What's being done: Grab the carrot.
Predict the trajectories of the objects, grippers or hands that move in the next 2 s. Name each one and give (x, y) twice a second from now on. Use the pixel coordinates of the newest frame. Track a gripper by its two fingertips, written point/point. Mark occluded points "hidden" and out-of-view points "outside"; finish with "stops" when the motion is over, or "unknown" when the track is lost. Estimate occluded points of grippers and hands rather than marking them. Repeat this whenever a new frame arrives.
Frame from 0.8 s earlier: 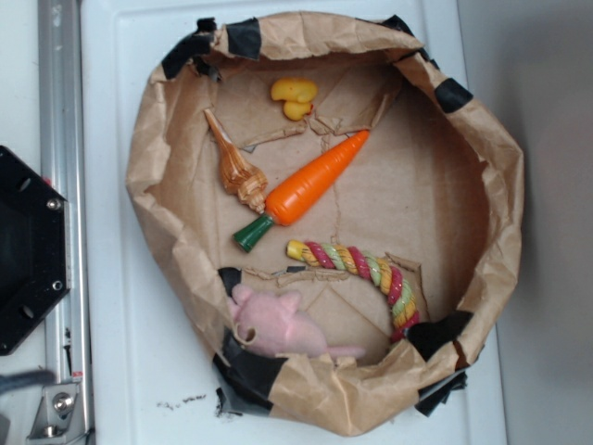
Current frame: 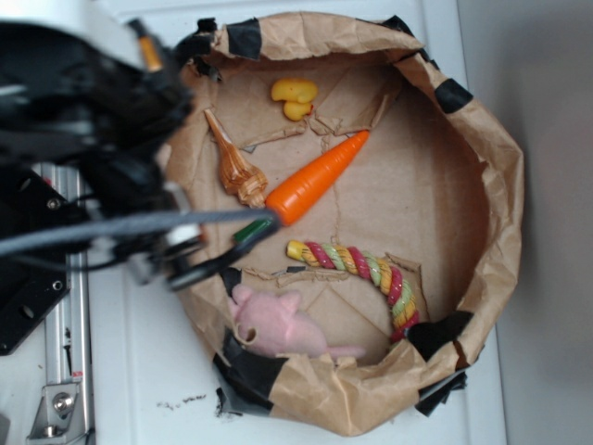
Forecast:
brown spiral seashell: (238, 169) (238, 169) (238, 169) (229, 170) (224, 171)
black robot gripper: (178, 248)/(167, 107) (317, 236)/(310, 117) (320, 248)/(313, 125) (325, 251)/(320, 131) (328, 252)/(324, 134)

